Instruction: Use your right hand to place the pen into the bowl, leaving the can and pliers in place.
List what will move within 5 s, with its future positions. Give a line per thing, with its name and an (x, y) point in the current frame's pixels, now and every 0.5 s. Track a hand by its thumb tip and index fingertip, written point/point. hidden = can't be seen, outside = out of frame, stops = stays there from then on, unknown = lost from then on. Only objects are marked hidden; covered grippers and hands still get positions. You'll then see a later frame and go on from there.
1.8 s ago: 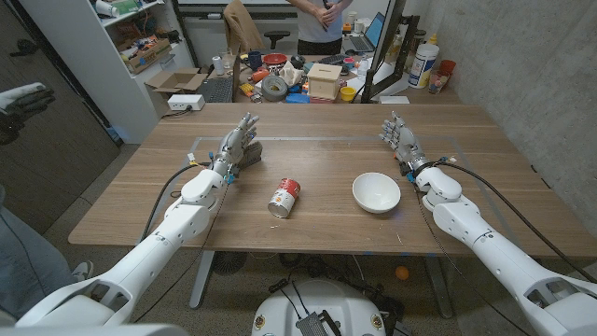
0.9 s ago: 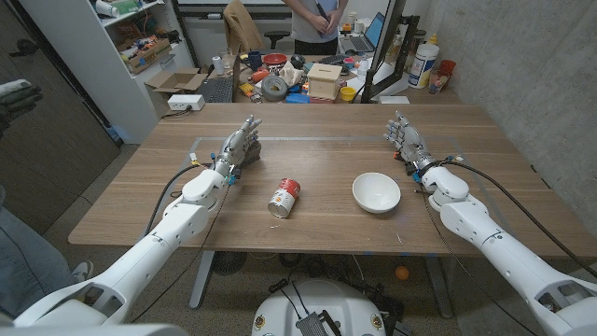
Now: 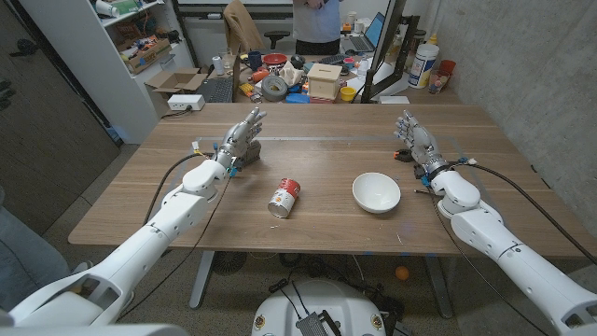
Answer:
left robot hand: (257, 107)/(267, 112) (259, 105)/(269, 110) (261, 103)/(270, 108) (263, 101)/(271, 105) (264, 98)/(273, 102) (266, 96)/(276, 101) (270, 95)/(279, 100) stops
right robot hand: (406, 111)/(398, 118) (414, 113)/(409, 118) (421, 123)/(418, 123) (424, 133)/(425, 130) (423, 141)/(427, 136) (422, 151)/(427, 142) (424, 163)/(427, 151) (426, 175)/(428, 160) (434, 184)/(437, 171) (435, 189)/(436, 175) (434, 193)/(436, 181)
gloved human hand: (3, 79)/(11, 83) outside outside outside outside outside outside outside (5, 163)/(19, 154) (7, 170)/(25, 159) (10, 178)/(31, 167)
human hand on the left: (320, 2)/(319, 8) outside outside outside (281, 46)/(277, 54) (275, 50)/(273, 55) (277, 48)/(278, 53) (279, 47)/(283, 50) outside outside outside
human hand on the right: (325, 1)/(323, 5) outside outside outside outside outside outside (284, 22)/(280, 27) (278, 40)/(275, 45) (283, 49)/(283, 53) (283, 50)/(285, 54)

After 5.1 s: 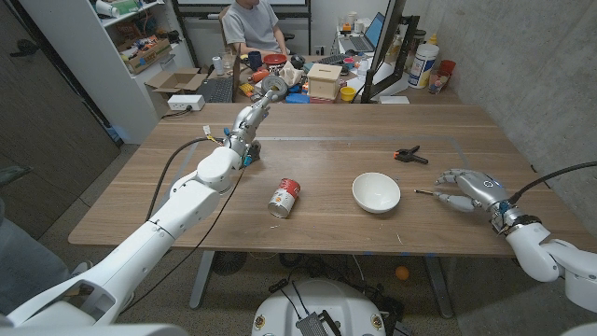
thin black pen: (438, 195) (438, 195) (438, 195) (439, 193) (439, 189) (441, 183) (441, 174) (440, 165) (433, 160) (415, 154) (402, 158)
right robot hand: (434, 194)/(436, 182) (435, 199)/(435, 189) (439, 196)/(434, 192) (439, 194)/(436, 190) (440, 190)/(439, 187) (441, 183)/(441, 180) (442, 175)/(441, 171) (441, 166)/(440, 163) (434, 160)/(430, 157) (415, 156)/(409, 152) (403, 161)/(399, 156)
gloved human hand: (11, 180)/(32, 169) (19, 187)/(40, 175) (26, 192)/(45, 178) (27, 188)/(44, 170) (20, 181)/(37, 161) (10, 171)/(25, 150) outside outside outside outside outside

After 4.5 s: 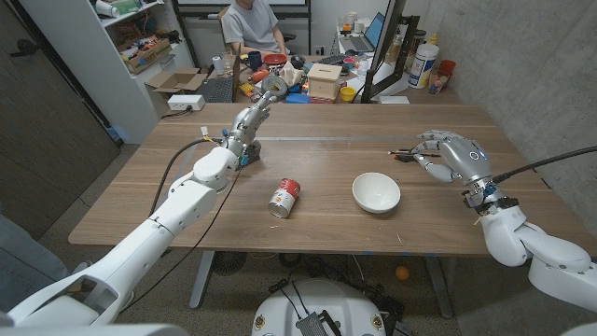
thin black pen: (415, 154) (402, 158) (389, 163) (384, 168) (383, 175) (386, 182) (384, 186) (381, 190) (378, 187) stops
left robot hand: (268, 92)/(277, 97) (268, 92)/(277, 97) (268, 92)/(277, 98) (269, 93)/(277, 98) (270, 94)/(278, 99) (272, 93)/(280, 98) (272, 94)/(279, 99) (271, 95)/(279, 100) (271, 94)/(279, 99) (277, 94)/(284, 98) (296, 94)/(301, 97)
right robot hand: (415, 156)/(409, 152) (403, 161)/(399, 156) (392, 165)/(388, 160) (387, 171)/(383, 166) (386, 176)/(382, 173) (391, 183)/(385, 180) (389, 185)/(383, 182) (386, 186)/(379, 184) (386, 185)/(378, 172) (393, 166)/(390, 150) (403, 149)/(400, 134)

